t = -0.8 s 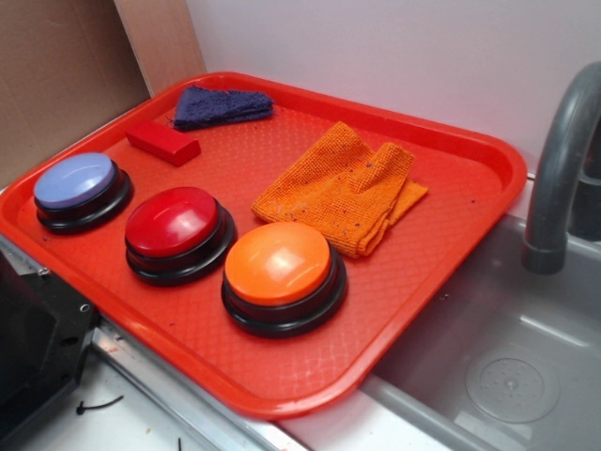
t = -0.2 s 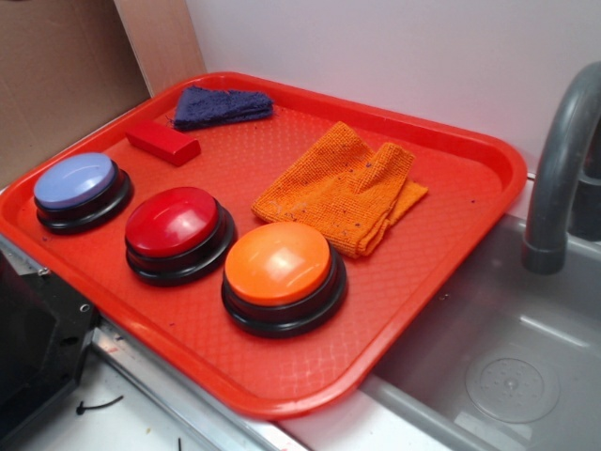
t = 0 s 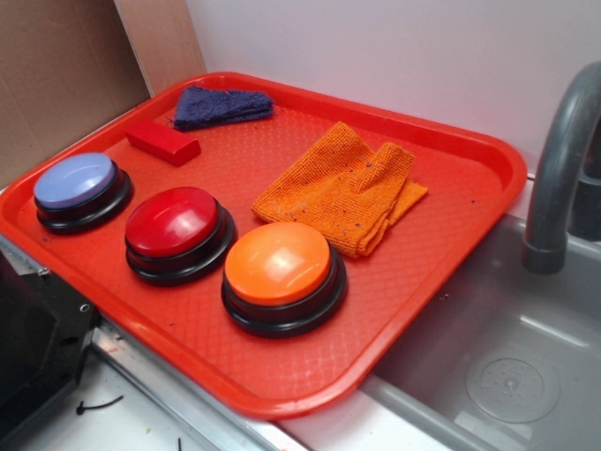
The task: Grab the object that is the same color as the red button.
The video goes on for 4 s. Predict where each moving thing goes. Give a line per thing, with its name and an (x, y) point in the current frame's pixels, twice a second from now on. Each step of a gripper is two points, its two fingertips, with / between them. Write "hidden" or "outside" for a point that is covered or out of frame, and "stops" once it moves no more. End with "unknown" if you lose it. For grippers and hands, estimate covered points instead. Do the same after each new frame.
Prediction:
red block: (163, 143) (163, 143) (163, 143) (168, 139) (173, 136) (178, 125) (182, 83) (187, 42) (192, 0)
dark blue cloth: (219, 107) (219, 107) (219, 107) (221, 103) (224, 98) stops
robot's right gripper: outside/(46, 23) (0, 80)/(79, 42) (79, 119)/(141, 83) (116, 144)/(167, 112) (142, 168)/(189, 139) (153, 169)/(196, 141) (150, 176)/(185, 154) (156, 107)/(198, 88) (182, 34)/(228, 18)

